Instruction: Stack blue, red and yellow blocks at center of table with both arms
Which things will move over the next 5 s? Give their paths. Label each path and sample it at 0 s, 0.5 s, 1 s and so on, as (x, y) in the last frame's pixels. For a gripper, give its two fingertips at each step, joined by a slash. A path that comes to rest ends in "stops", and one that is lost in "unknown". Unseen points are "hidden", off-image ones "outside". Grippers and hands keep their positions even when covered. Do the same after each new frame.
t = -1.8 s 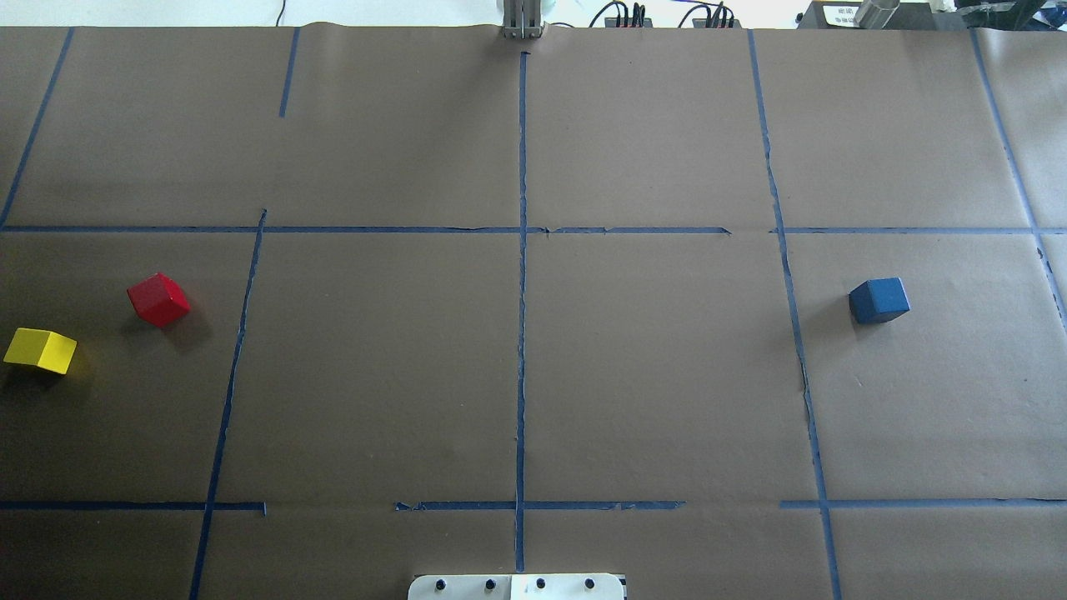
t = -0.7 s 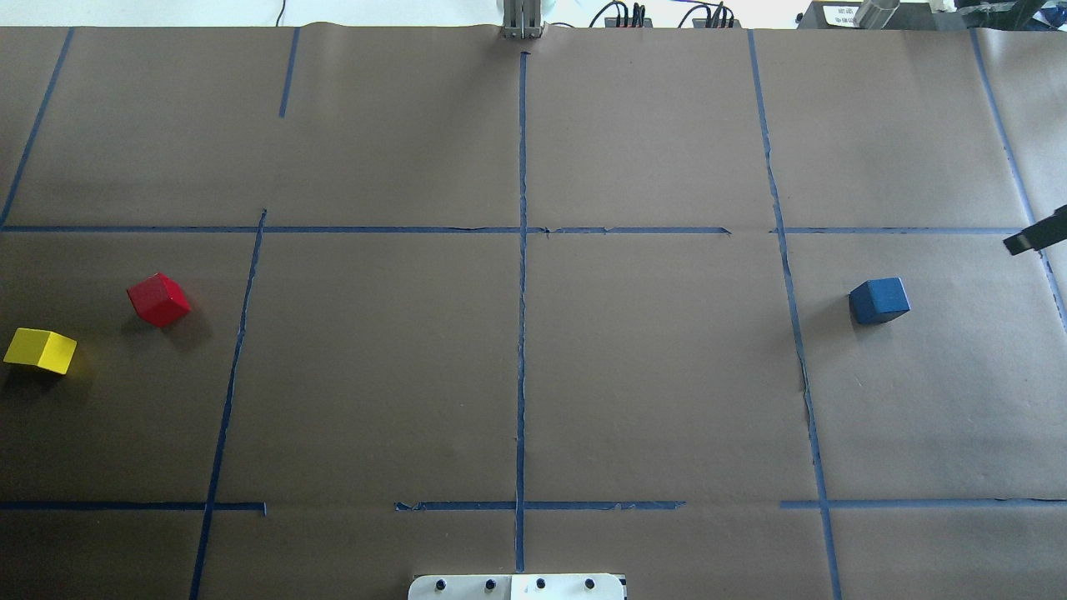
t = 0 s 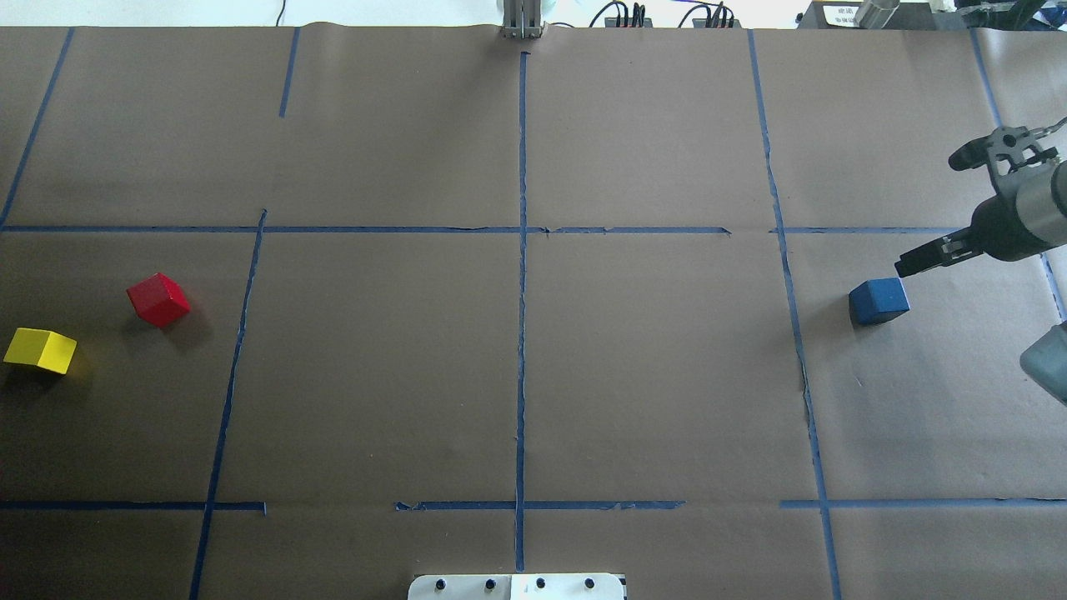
blue block: (879, 300) (879, 300) (879, 300) (879, 300) (877, 300) (857, 289) (738, 272) (605, 266) (523, 269) (520, 276) (518, 278)
robot's right gripper: (878, 284)/(933, 271) (866, 296)/(922, 287) (852, 307)/(906, 296) (844, 308)/(895, 296) (839, 309)/(878, 299) (825, 297)/(855, 290) (706, 272)/(739, 269) (555, 261)/(590, 261) (496, 272)/(531, 273) (495, 280)/(529, 281) (487, 276)/(534, 277)

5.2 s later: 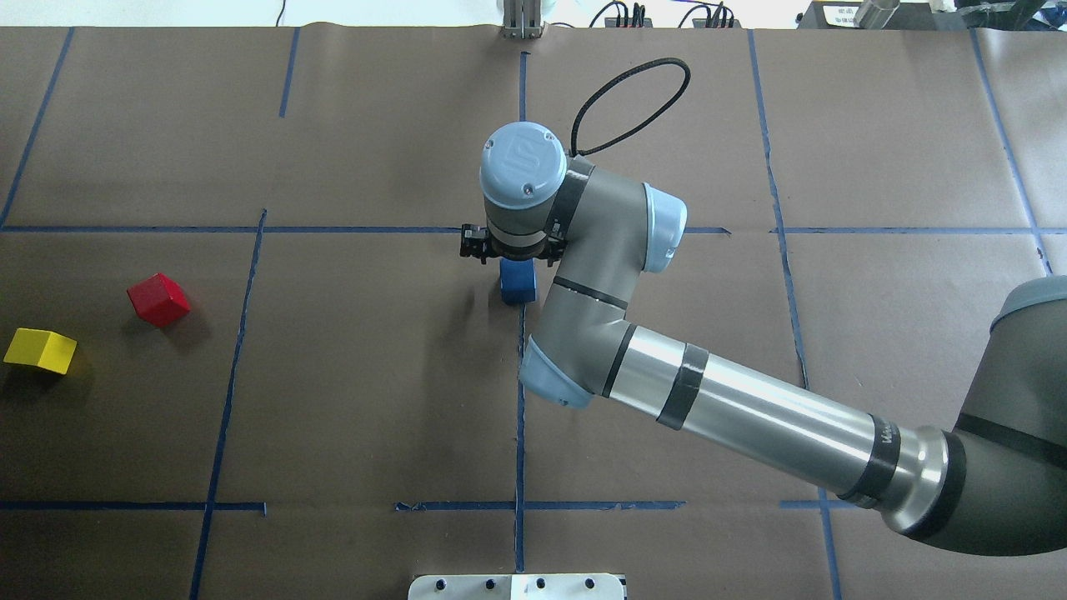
robot's left gripper: outside outside outside outside outside outside/(34, 242) (72, 233)/(104, 276) (105, 259)/(130, 304) (129, 282)/(156, 324) (149, 290)/(178, 331) (168, 297)/(187, 323)
robot's right gripper: (482, 260)/(541, 262) (569, 169)/(630, 175) (789, 148)/(846, 142) (1002, 224)/(1055, 205) outside outside stops

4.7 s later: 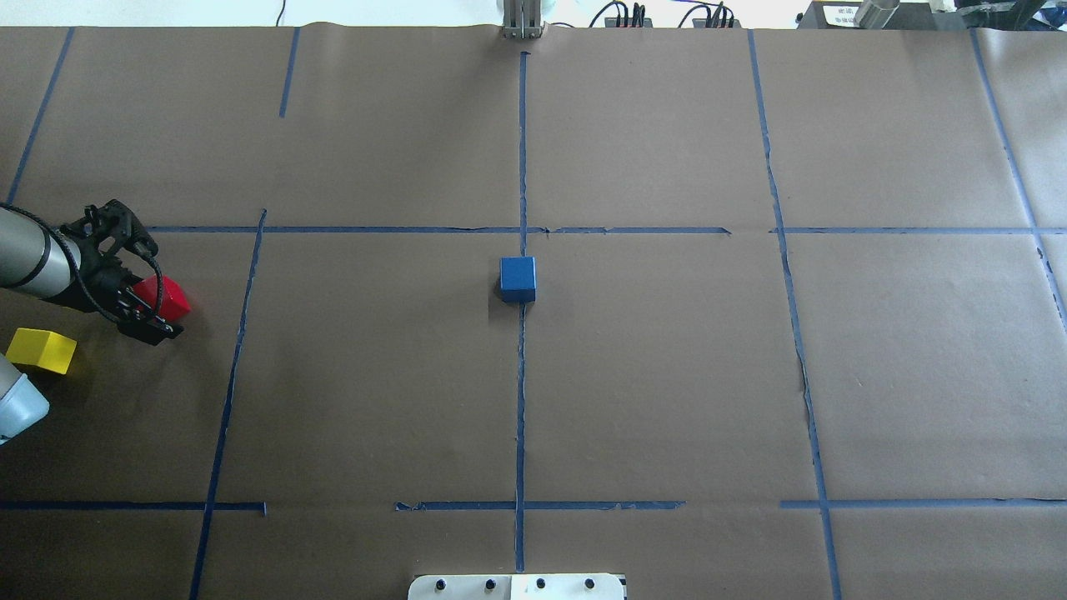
red block: (158, 300) (182, 292) (207, 283) (347, 268) (502, 257) (518, 263) stops
robot's left gripper: (158, 291)/(185, 329) (170, 296)/(188, 320) (200, 278)/(227, 297) (353, 270)/(389, 279) (485, 255)/(523, 257) (503, 265)/(540, 266) stops

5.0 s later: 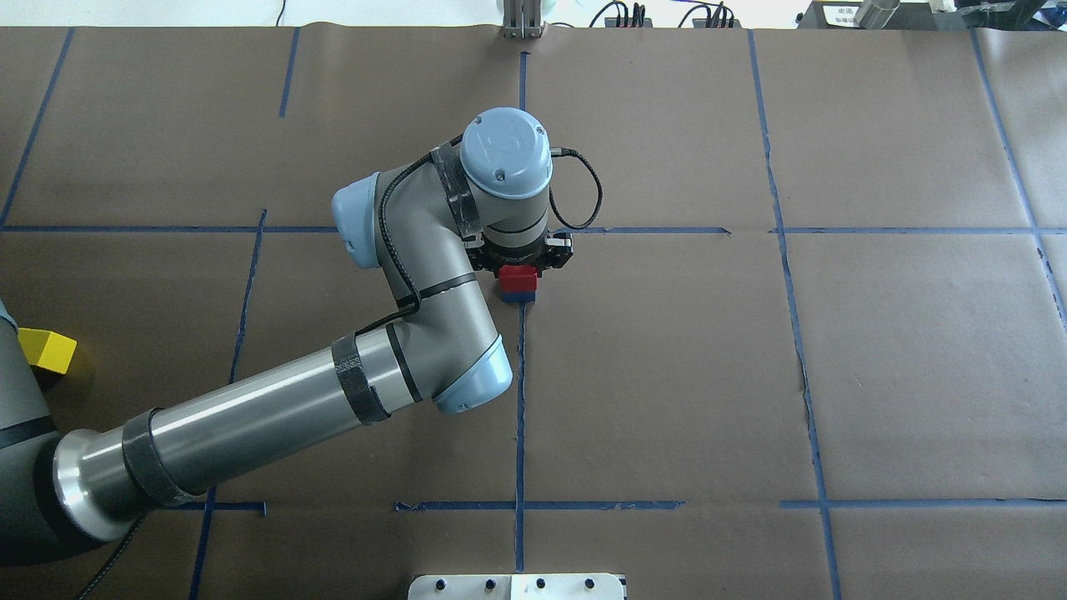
robot's left gripper: (500, 271)/(537, 270) (501, 271)/(538, 270) (498, 268)/(546, 267) (481, 234)/(546, 233) (338, 203)/(403, 211) (91, 234)/(153, 249) outside/(29, 318) outside/(28, 324) outside/(40, 341) outside/(57, 352) (16, 356)/(71, 361)

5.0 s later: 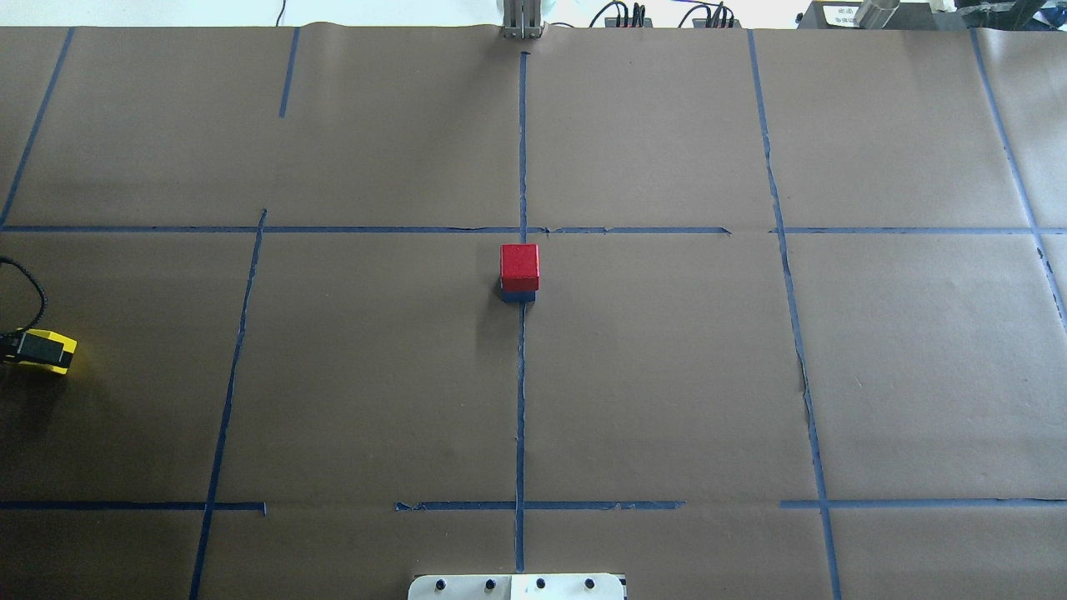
yellow block: (40, 350) (66, 333) (91, 315) (220, 249) (404, 241) (497, 238) (517, 244) stops
robot's left gripper: (17, 357)/(72, 361) (46, 354)/(80, 358) (90, 320)/(126, 324) (224, 256)/(263, 262) (397, 248)/(440, 250) (487, 246)/(529, 243) (498, 259)/(538, 256) (500, 260)/(538, 257) (501, 260)/(539, 257) (500, 260)/(540, 257) (491, 253)/(556, 249)

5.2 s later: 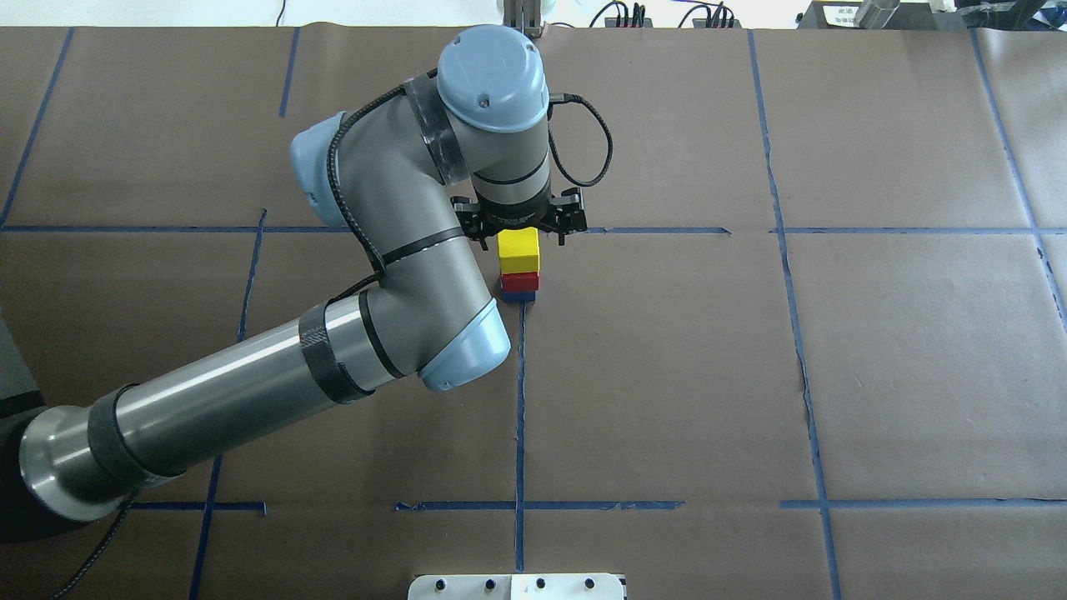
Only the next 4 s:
robot's left gripper: (488, 242)/(557, 238) (393, 217)/(466, 221) (149, 191)/(217, 210) outside outside outside stops

